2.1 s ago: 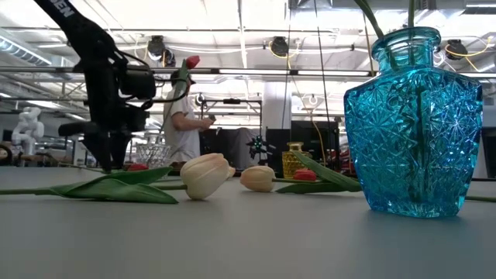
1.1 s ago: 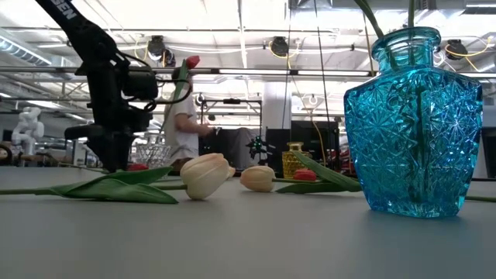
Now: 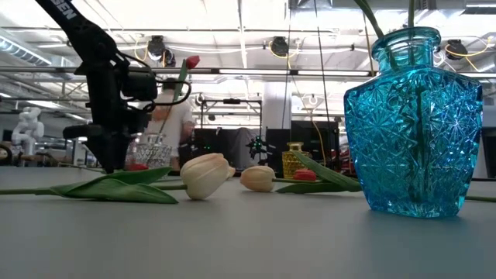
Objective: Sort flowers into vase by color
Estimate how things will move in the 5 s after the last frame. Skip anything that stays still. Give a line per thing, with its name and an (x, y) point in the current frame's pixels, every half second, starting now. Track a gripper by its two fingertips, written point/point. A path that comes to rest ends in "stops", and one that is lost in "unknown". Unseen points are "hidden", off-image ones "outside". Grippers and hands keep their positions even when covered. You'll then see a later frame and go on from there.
red tulip: (114, 170) (107, 170) (99, 169) (96, 164) (95, 146) (106, 118) (127, 87) (140, 54) (147, 20) (135, 20) (123, 19)
robot's left gripper: (120, 170)/(110, 173) (111, 172)/(110, 172) (95, 173)/(95, 173) (95, 163)/(95, 163) (98, 141)/(98, 141) (111, 112)/(111, 112) (131, 79)/(131, 79) (157, 45)/(157, 45) (158, 3)/(158, 3) outside outside

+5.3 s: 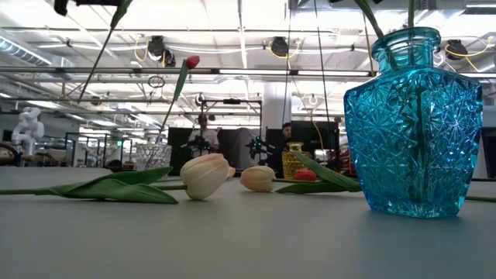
red tulip: (116, 19) (132, 21) (144, 27) (169, 37) (179, 45) (179, 49) (178, 50) (178, 50) (178, 52) (178, 55) (179, 63)
robot's left gripper: (122, 5)/(122, 5) (136, 10)/(136, 10) (147, 13)/(147, 13) (173, 21)/(173, 21) (181, 33)/(181, 33) (180, 37)/(180, 37) (180, 38)/(180, 38) (180, 39)/(180, 39) (180, 41)/(180, 41) (180, 43)/(180, 41) (180, 48)/(181, 47)

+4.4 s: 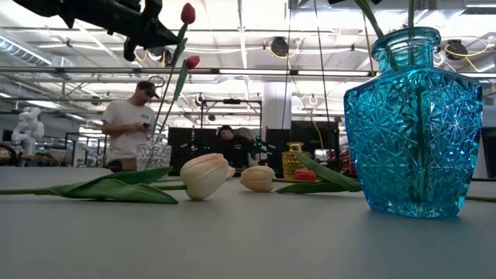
red tulip: (177, 54) (178, 58) (181, 84) stops
robot's left gripper: (180, 42)/(180, 41) (180, 46)/(181, 45) (180, 50)/(183, 44) (180, 47)/(184, 38) (177, 13)/(180, 1) outside outside outside stops
robot's right gripper: outside/(328, 4) outside/(328, 4) outside/(328, 4) outside/(329, 6) (334, 4)/(337, 11) (373, 24)/(375, 28) (358, 58)/(358, 61) (331, 102)/(333, 104) (328, 138)/(331, 139) (318, 159)/(320, 159) (321, 163)/(323, 162)

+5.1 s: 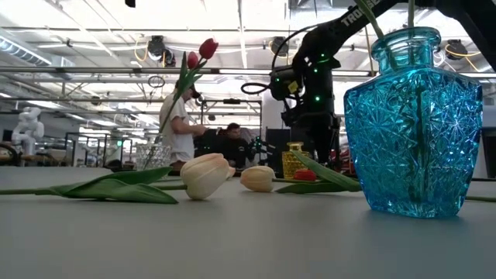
robot's right gripper: (323, 163)/(325, 162) (330, 168)/(332, 167) (342, 185)/(343, 183) (335, 179)/(336, 177) (323, 175)/(325, 174) (326, 176)/(328, 175) (323, 176)/(325, 175) (324, 178)/(326, 177) (323, 179)/(325, 178) (318, 179)/(320, 178) (324, 179)/(324, 179)

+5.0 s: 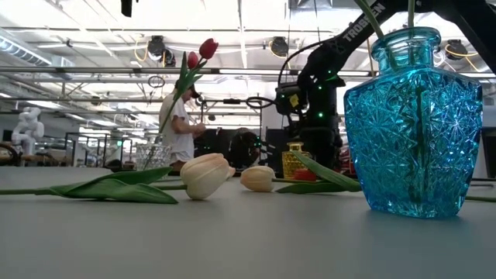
red tulip: (341, 177) (345, 178) (345, 165) (320, 106) (297, 41) (264, 0) (238, 1) (224, 3) (227, 7) (228, 12) (224, 12)
robot's right gripper: (324, 179)/(324, 179) (329, 179)/(329, 179) (326, 164)/(326, 164) (304, 98)/(304, 98) (280, 18)/(280, 18) outside outside outside outside outside outside

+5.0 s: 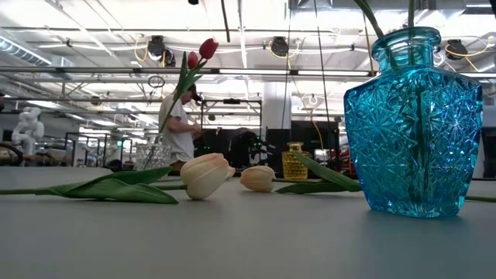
red tulip: (224, 12) (224, 6) hidden (153, 6) (150, 15) (151, 33) (159, 48) (167, 57) (167, 60) (167, 62) (170, 76)
robot's left gripper: outside outside outside outside outside (164, 19)/(164, 19) (166, 33)/(166, 32) (178, 44)/(178, 43) (177, 42)/(177, 41) (176, 50)/(176, 50) (174, 53)/(176, 51)

